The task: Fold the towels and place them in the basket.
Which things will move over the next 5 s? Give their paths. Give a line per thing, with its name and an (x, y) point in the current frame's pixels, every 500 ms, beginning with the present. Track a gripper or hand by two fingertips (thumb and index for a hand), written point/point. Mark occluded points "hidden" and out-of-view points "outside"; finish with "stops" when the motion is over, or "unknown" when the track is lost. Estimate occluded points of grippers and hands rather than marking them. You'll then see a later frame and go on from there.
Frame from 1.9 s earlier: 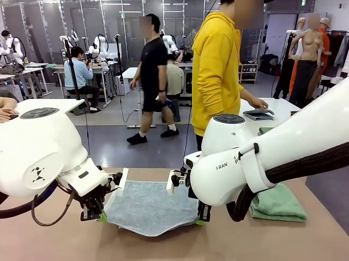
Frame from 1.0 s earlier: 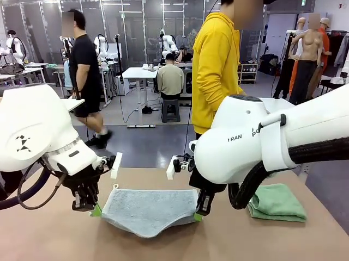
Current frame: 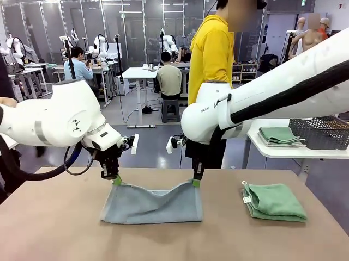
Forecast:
hand on the left: outside outside outside outside (293, 133)/(290, 140) (294, 135)/(290, 141) (292, 137)/(290, 142) (280, 136)/(281, 142) (273, 135)/(272, 142) (286, 136)/(283, 143) (288, 140)/(285, 147)
robot's left gripper: (119, 181)/(119, 181) (120, 178)/(120, 178) (119, 184)/(119, 184) (117, 184)/(117, 184) (119, 189)/(119, 183) (118, 190)/(119, 179) (113, 183)/(114, 166) (98, 192)/(93, 179) (68, 196)/(58, 183) (67, 194)/(57, 181) (53, 180)/(41, 167)
robot's right gripper: (196, 184)/(195, 185) (194, 184)/(194, 185) (196, 187)/(196, 188) (196, 189)/(196, 190) (195, 186)/(194, 191) (196, 183)/(193, 190) (198, 170)/(191, 182) (197, 177)/(180, 183) (202, 181)/(182, 184) (203, 183)/(182, 185) (209, 189)/(187, 191)

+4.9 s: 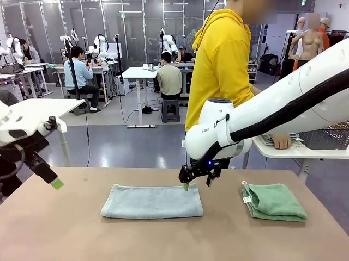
light blue towel: (153, 202) (153, 202) (153, 202) (153, 202) (153, 202) (155, 202) (156, 202) (162, 201) (184, 199) (186, 196) (177, 198)
dark plastic basket: (321, 132) (316, 130) hidden hidden (275, 108) (273, 110) hidden hidden hidden hidden (273, 110)
folded grey-blue towel: (281, 132) (271, 134) hidden hidden hidden hidden hidden hidden hidden hidden hidden
stack of folded towels: (281, 137) (271, 138) hidden hidden hidden hidden hidden hidden hidden hidden hidden
hand on the left: (291, 140)/(287, 147) (278, 141)/(274, 146) outside outside outside outside outside outside outside outside (214, 146)/(208, 151)
hand on the right: outside outside outside (250, 101)/(256, 100) (248, 101)/(254, 100) (247, 101)/(253, 100) (246, 101)/(251, 100) (245, 101)/(251, 101) outside (256, 93)/(261, 91) outside
robot's left gripper: (59, 185)/(48, 172) (30, 165)/(17, 152) (14, 156)/(1, 143) stops
robot's right gripper: (207, 186)/(186, 189) (210, 196)/(187, 196) (210, 197)/(188, 196) (209, 199)/(187, 198) (197, 203)/(195, 202) (196, 200)/(194, 200) (195, 200)/(193, 200) (199, 198)/(197, 198) (218, 185)/(216, 185) (215, 174)/(213, 174) (195, 173)/(193, 174)

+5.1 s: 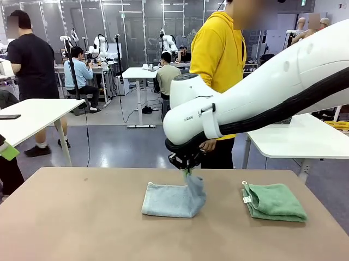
light blue towel: (175, 198) (169, 199) (166, 199) stops
hand on the left: (214, 146)/(208, 151) (220, 143)/(215, 148) (219, 142)/(214, 146) outside outside outside outside outside outside (177, 145)/(174, 151) (178, 145)/(176, 151)
hand on the right: outside outside outside outside (222, 140)/(220, 142) (217, 143)/(215, 146) (216, 144)/(215, 148) (226, 143)/(224, 147) (228, 145)/(227, 149) outside outside
robot's right gripper: (190, 174)/(188, 174) (167, 181)/(165, 182) (157, 187)/(156, 188) (165, 184)/(143, 186) (165, 182)/(142, 182) (168, 184)/(144, 183) (166, 182)/(143, 181) (166, 182)/(143, 181) (169, 177)/(146, 176) (200, 183)/(178, 174) (201, 190)/(184, 177)

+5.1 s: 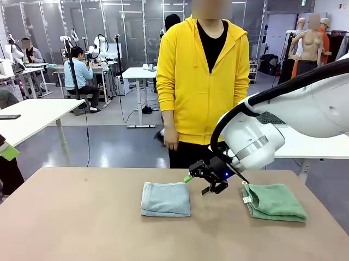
light blue towel: (166, 200) (166, 200) (166, 200) (162, 200) (158, 200) (155, 200) (155, 201) (161, 197) (186, 190) (221, 183) (249, 176)
robot's right gripper: (201, 193)/(185, 180) (197, 200)/(182, 186) (188, 200)/(174, 187) (177, 198)/(174, 195) (176, 200)/(171, 196) (172, 198)/(172, 197) (172, 198)/(171, 198) (173, 194)/(172, 193) (191, 174)/(190, 174) (224, 167)/(223, 167) (252, 155)/(251, 155)

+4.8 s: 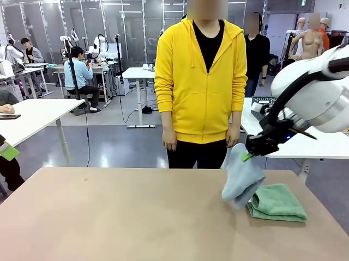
light blue towel: (242, 177) (260, 176) (267, 186) (275, 196) (277, 198) (278, 201) stops
hand on the left: (177, 145)/(174, 151) (177, 145)/(175, 151) (177, 145)/(175, 151) (177, 145)/(175, 151) (178, 145)/(176, 151) (184, 143)/(182, 149) (188, 141)/(186, 148) (179, 143)/(177, 149) (171, 147)/(168, 153) (168, 150)/(166, 156) (166, 153)/(164, 159)
hand on the right: (227, 142)/(227, 147) (227, 142)/(227, 147) (227, 142)/(227, 147) (227, 142)/(227, 147) (229, 143)/(228, 148) (232, 144)/(231, 149) (232, 145)/(230, 150) (229, 146)/(228, 150) (242, 155)/(245, 162) (267, 171)/(276, 180) (292, 188)/(307, 198)
robot's left gripper: (15, 156)/(1, 143) (15, 156)/(1, 143) (15, 156)/(1, 143) (15, 156)/(1, 143) (15, 156)/(1, 143) (15, 156)/(1, 143) (15, 156)/(1, 143) (15, 156)/(1, 143) (14, 155)/(1, 141) outside (9, 120)/outside
robot's right gripper: (243, 161)/(242, 160) (263, 158)/(262, 158) (277, 169)/(276, 169) (286, 183)/(284, 183) (302, 189)/(280, 187) (306, 182)/(282, 181) (303, 183)/(280, 182) (304, 182)/(280, 181) (302, 175)/(280, 175) (311, 133)/(289, 140) (317, 121)/(295, 130)

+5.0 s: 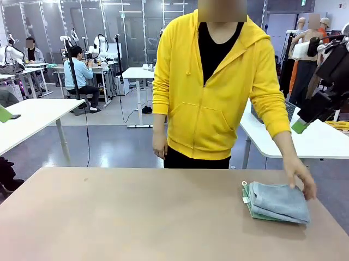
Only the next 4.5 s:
light blue towel: (279, 202) (275, 198) (276, 164) (276, 130) (276, 103) (275, 105) stops
green towel with tag: (274, 202) (274, 203) (274, 168) (274, 133) (273, 105) (273, 107) stops
hand on the left: (166, 153)/(164, 159) (168, 150)/(165, 157) (190, 149)/(185, 155) (212, 148)/(205, 154) (230, 145)/(222, 151) (236, 138)/(228, 144) (243, 131)/(235, 137) (232, 146)/(222, 152) (230, 141)/(221, 147) (230, 139)/(221, 145)
hand on the right: (292, 188)/(307, 198) (282, 196)/(304, 205) (275, 160)/(292, 165) (267, 124)/(279, 126) (261, 95)/(269, 94) outside outside outside outside outside
robot's left gripper: (9, 120)/outside (22, 129)/(8, 119) (19, 131)/(4, 120) stops
robot's right gripper: (317, 121)/(295, 130) (333, 112)/(310, 123) (339, 121)/(316, 132) stops

